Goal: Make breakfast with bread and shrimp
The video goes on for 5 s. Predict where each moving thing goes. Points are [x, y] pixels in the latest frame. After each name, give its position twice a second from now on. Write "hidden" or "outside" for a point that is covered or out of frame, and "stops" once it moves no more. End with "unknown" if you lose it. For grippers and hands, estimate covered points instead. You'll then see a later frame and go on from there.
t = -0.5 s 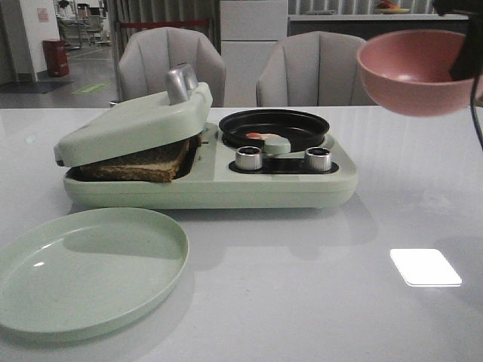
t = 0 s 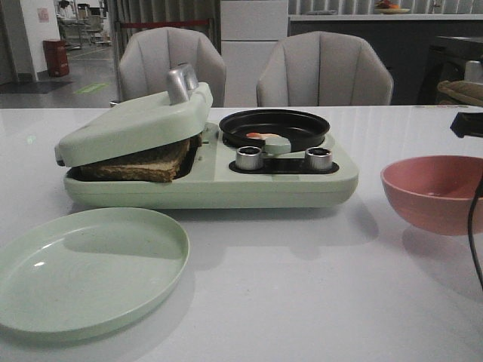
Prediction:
pink bowl: [445, 195] [448, 199] [450, 203] stops

